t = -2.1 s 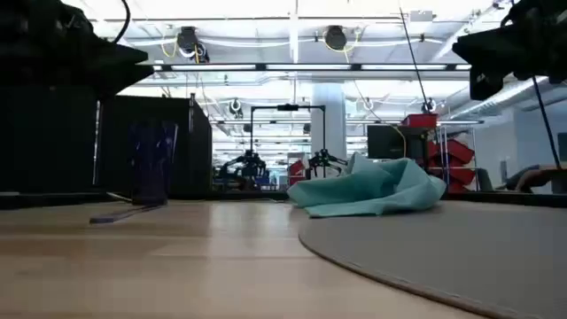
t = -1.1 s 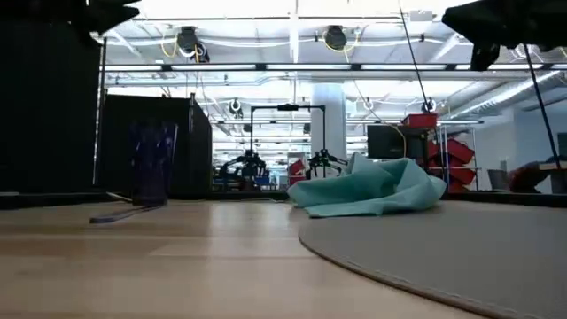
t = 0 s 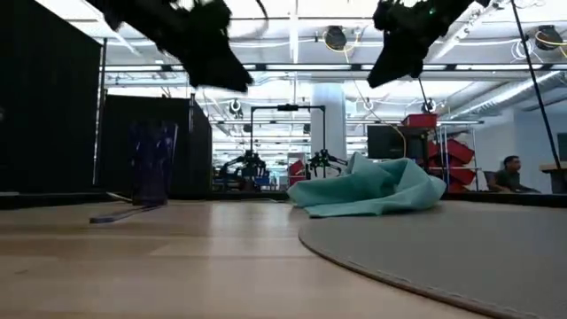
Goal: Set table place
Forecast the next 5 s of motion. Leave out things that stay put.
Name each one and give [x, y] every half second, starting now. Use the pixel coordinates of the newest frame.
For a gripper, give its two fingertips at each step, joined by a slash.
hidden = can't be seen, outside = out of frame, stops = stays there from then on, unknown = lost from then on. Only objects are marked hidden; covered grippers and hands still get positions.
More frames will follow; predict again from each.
round grey leather placemat: [470, 253] [470, 253] [470, 253] [463, 254] [411, 259] [305, 261] [292, 261] stops
left gripper: [246, 91]/[253, 82] [307, 98]/[305, 76] [365, 172]/[372, 159] [351, 223]/[358, 218] [292, 232]/[303, 227] [175, 228]/[184, 225] [173, 188]/[182, 185] [216, 143]/[222, 139] [238, 148]/[243, 144] [250, 114]/[255, 108] [304, 145]/[313, 136]
right gripper: [371, 88]/[368, 80] [390, 89]/[386, 76] [391, 76]/[388, 68] [389, 63]/[385, 58] [387, 37]/[383, 32] [389, 39]/[385, 35] [387, 47]/[382, 39] [376, 76]/[371, 65] [363, 157]/[358, 151] [405, 158]/[400, 153] [392, 170]/[384, 166]

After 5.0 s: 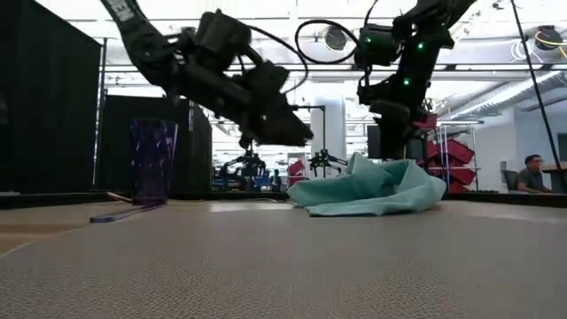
teal cloth napkin: [372, 189] [372, 189] [372, 189] [368, 187] [352, 172] [333, 152] [315, 133] [280, 159] [274, 174] stops
left gripper: [304, 145]/[313, 136] [322, 183]/[327, 178] [313, 197]/[318, 192] [315, 177]/[319, 173] [292, 134]/[297, 130] [263, 87]/[268, 83] [234, 40]/[239, 35] [236, 68]/[241, 64] [241, 111]/[245, 108] [239, 119]/[244, 115] [238, 120]/[243, 116]
right gripper: [392, 170]/[384, 166] [392, 170]/[384, 166] [390, 176]/[382, 172] [390, 177]/[382, 172] [379, 135]/[371, 128] [366, 83]/[357, 72] [353, 31]/[343, 17] [341, 65]/[331, 44] [308, 147]/[292, 133] [283, 206]/[268, 200] [281, 201]/[274, 197]

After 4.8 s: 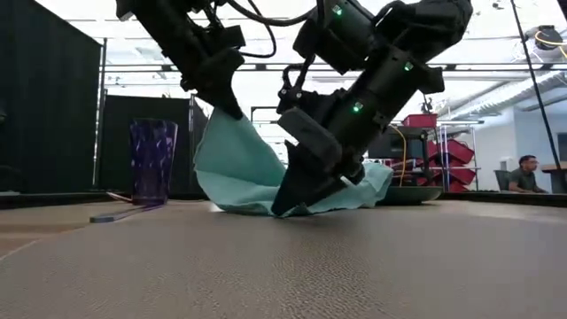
teal cloth napkin: [275, 177] [275, 174] [310, 133] [292, 91] [285, 99] [300, 114] [316, 129] [328, 142] stops
left gripper: [238, 120]/[243, 116] [238, 120]/[243, 116] [245, 68]/[250, 65] outside outside outside outside [317, 113]/[337, 104] [319, 141]/[341, 140] [322, 152]/[346, 153] [327, 169]/[344, 167]
right gripper: [280, 216]/[272, 212] [282, 178]/[276, 175] [331, 50]/[325, 46] outside outside outside outside outside outside outside outside

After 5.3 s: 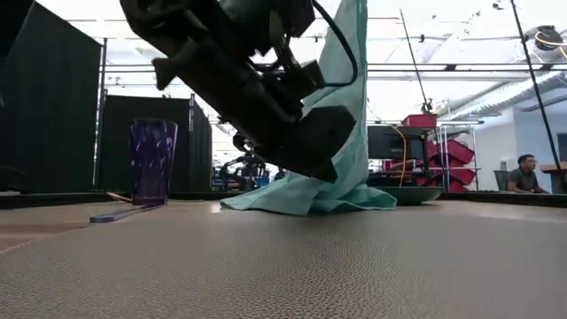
teal cloth napkin: [330, 142] [330, 142] [306, 117] [299, 95] [245, 100] [249, 105] [265, 106] [262, 103] [255, 105] [250, 118] [241, 160]
left gripper: [332, 183]/[337, 177] [322, 194]/[329, 190] [257, 31]/[263, 27] outside outside outside outside outside outside outside outside

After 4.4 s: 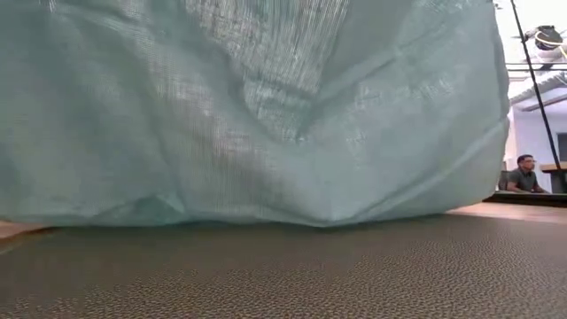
teal cloth napkin: [252, 110] [242, 151] [233, 193] [226, 226] [226, 226] [226, 226] [226, 226] [226, 226] [211, 228] [188, 235] [188, 235]
left gripper: outside outside outside outside [255, 97]/[288, 99] [268, 127]/[294, 127] [283, 163]/[302, 162] [299, 199]/[309, 197] [270, 199]/[278, 197] [249, 188]/[256, 186] [262, 152]/[267, 151]
right gripper: outside outside outside [435, 25]/[430, 21] outside outside outside [510, 179]/[496, 164] [510, 179]/[496, 164] [500, 181]/[485, 168] [455, 188]/[441, 182]

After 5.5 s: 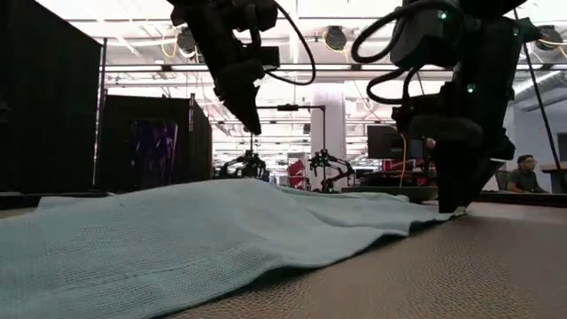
teal cloth napkin: [188, 235] [211, 237] [283, 236] [286, 236] [287, 236] [287, 236] [288, 235] [288, 235] [288, 234] [291, 231] [294, 230]
left gripper: [256, 135]/[261, 133] [261, 131]/[268, 129] [291, 110]/[303, 107] [314, 157]/[325, 154] [307, 195]/[318, 193] [315, 197]/[325, 195] [314, 199]/[324, 197] [303, 200]/[312, 198] [294, 200]/[301, 199] [293, 195]/[299, 194] [293, 177]/[299, 176]
right gripper: [460, 211]/[443, 213] [465, 184]/[458, 182] [545, 140]/[536, 138] [551, 134]/[541, 133] [555, 132]/[546, 132] [559, 130]/[549, 130] [560, 127]/[550, 127] [562, 127]/[552, 126] [558, 120]/[548, 120] [537, 100]/[528, 99] [533, 101]/[524, 99]

